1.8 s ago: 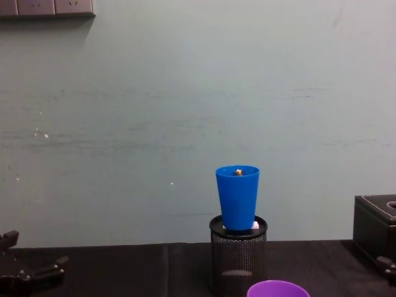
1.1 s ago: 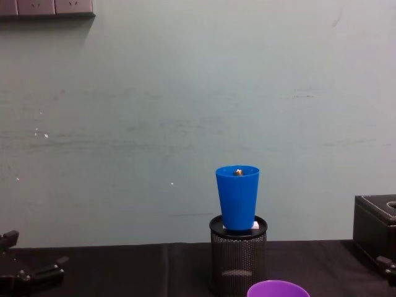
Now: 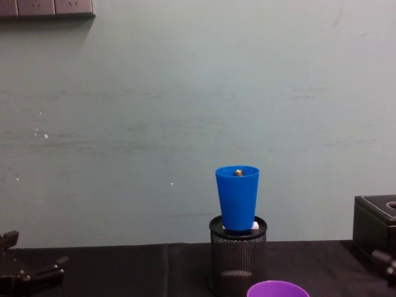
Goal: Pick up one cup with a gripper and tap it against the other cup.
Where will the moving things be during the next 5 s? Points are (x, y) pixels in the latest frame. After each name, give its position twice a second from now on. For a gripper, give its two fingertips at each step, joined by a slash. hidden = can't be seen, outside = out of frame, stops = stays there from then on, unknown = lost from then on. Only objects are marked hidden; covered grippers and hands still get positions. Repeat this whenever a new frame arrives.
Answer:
purple cup: (278, 291) (278, 291) (278, 291) (278, 291) (278, 291) (278, 291) (276, 290) (276, 290) (277, 290) (272, 256) (268, 221)
right gripper: (374, 257)/(395, 234) (331, 279)/(363, 261) (289, 296)/(332, 285) (263, 296)/(308, 294) (252, 296)/(298, 293) (242, 296)/(286, 290) (236, 296)/(279, 286) (236, 296)/(278, 286) (244, 296)/(277, 291) (239, 249)/(270, 239) (235, 202)/(263, 187)

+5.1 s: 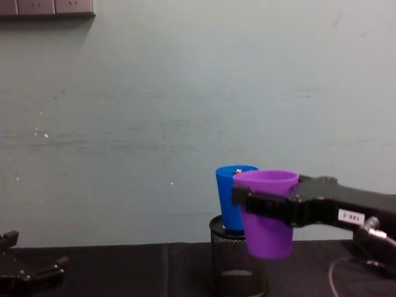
purple cup: (267, 213) (265, 200) stops
right gripper: (234, 195)/(262, 181) (232, 181)/(261, 169) stops

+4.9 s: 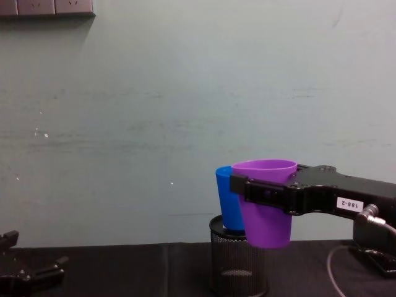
purple cup: (265, 202) (265, 202) (265, 202) (259, 206) (254, 209) (250, 209) (250, 203) (249, 197) (250, 191) (249, 187) (249, 186)
right gripper: (231, 183)/(261, 171) (231, 183)/(261, 171) (231, 183)/(261, 171) (227, 187)/(255, 175) (222, 191)/(249, 179) (220, 191)/(245, 180) (221, 186)/(246, 175) (222, 180)/(246, 170) (223, 173)/(247, 165) (222, 169)/(246, 160) (222, 168)/(246, 160)

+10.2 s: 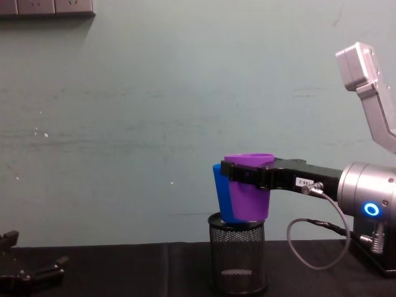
purple cup: (249, 186) (249, 186) (249, 186) (249, 186) (249, 186) (248, 189) (249, 198) (264, 238) (280, 280) (288, 288) (288, 290)
right gripper: (222, 168)/(246, 160) (222, 168)/(246, 160) (222, 168)/(246, 160) (222, 168)/(246, 160) (222, 168)/(246, 160) (220, 170)/(245, 161) (220, 178)/(246, 168) (232, 221)/(262, 206) (246, 277)/(279, 261) (253, 296)/(286, 284) (253, 295)/(288, 283)

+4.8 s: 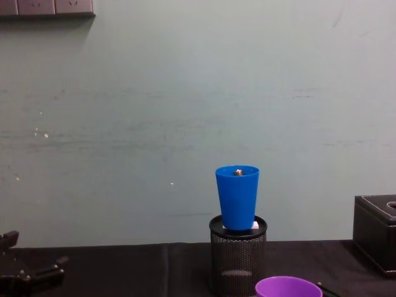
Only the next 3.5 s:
right gripper: (254, 296)/(288, 288) (250, 293)/(290, 276) (247, 288)/(291, 264) (268, 277)/(313, 251) (306, 260)/(347, 236) (345, 244)/(382, 222) (360, 236)/(395, 216) (360, 235)/(395, 215)

